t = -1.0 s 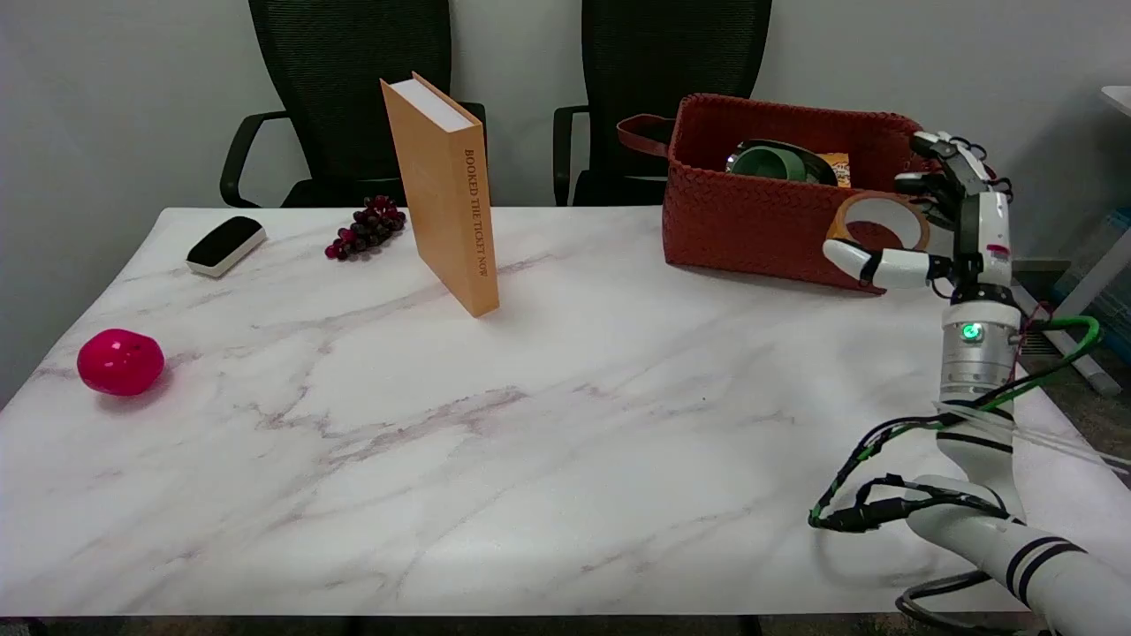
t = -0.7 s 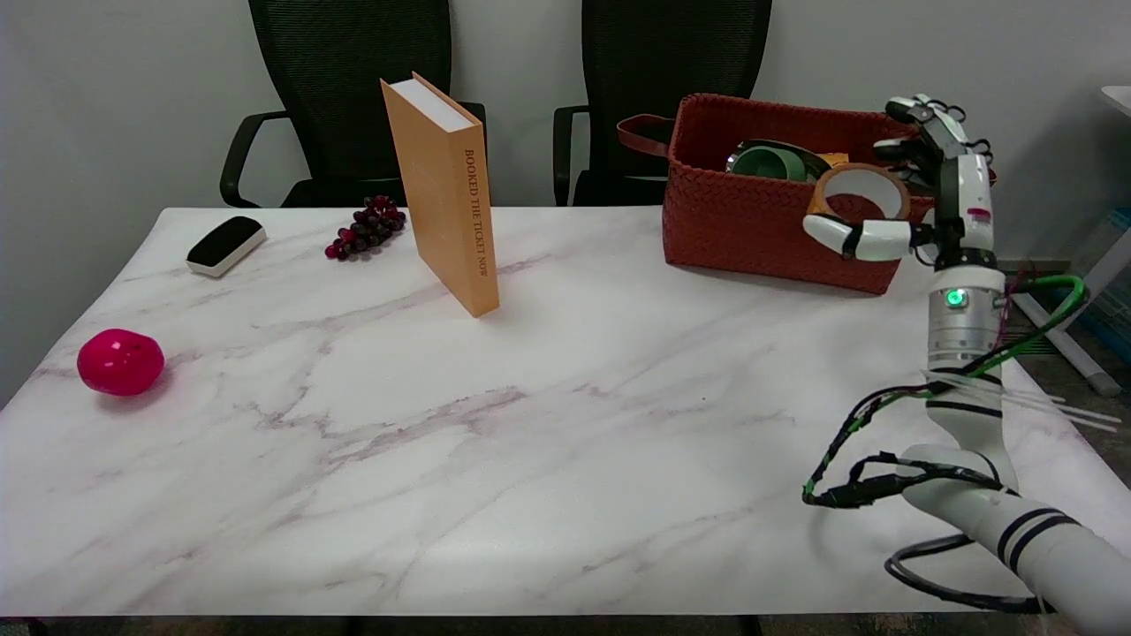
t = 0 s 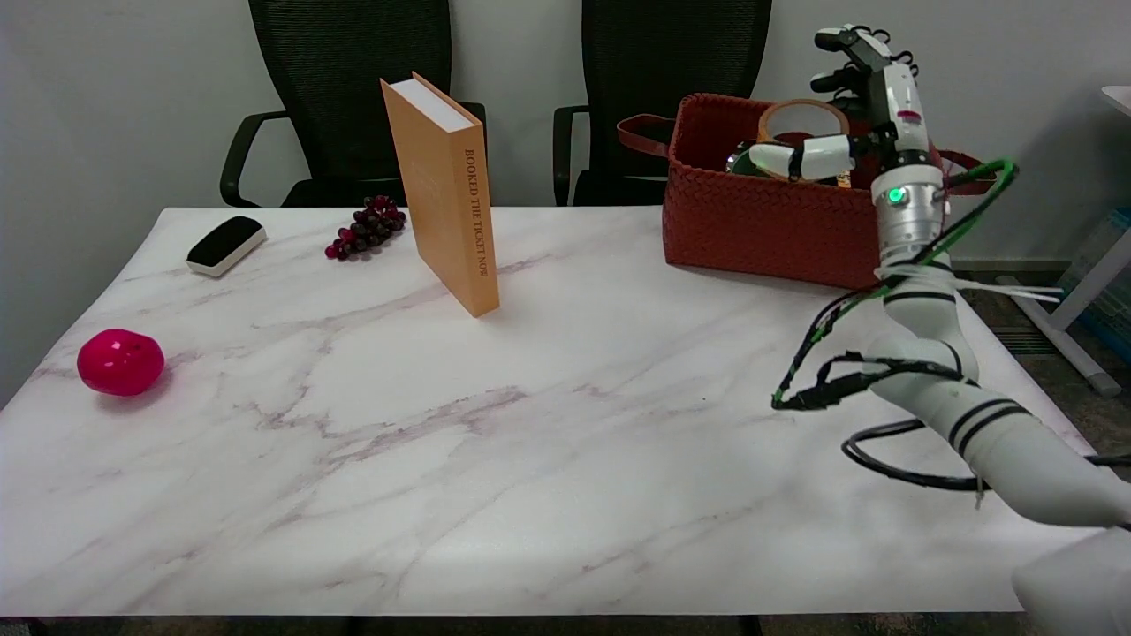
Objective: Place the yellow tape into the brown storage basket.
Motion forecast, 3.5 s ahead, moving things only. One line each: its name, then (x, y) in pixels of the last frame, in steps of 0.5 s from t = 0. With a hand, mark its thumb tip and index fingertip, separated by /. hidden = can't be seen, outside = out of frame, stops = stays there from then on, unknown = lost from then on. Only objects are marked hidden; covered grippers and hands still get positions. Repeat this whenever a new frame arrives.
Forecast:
yellow tape roll: (804, 134) (788, 113) (811, 106) hidden hidden hidden hidden hidden
robot hand: (751, 154)/(816, 39) (739, 117)/(799, 23) (765, 104)/(831, 25) (781, 119)/(868, 28) (798, 134)/(906, 31) (801, 111)/(922, 18) (772, 84)/(891, 0) (735, 99)/(846, 0)

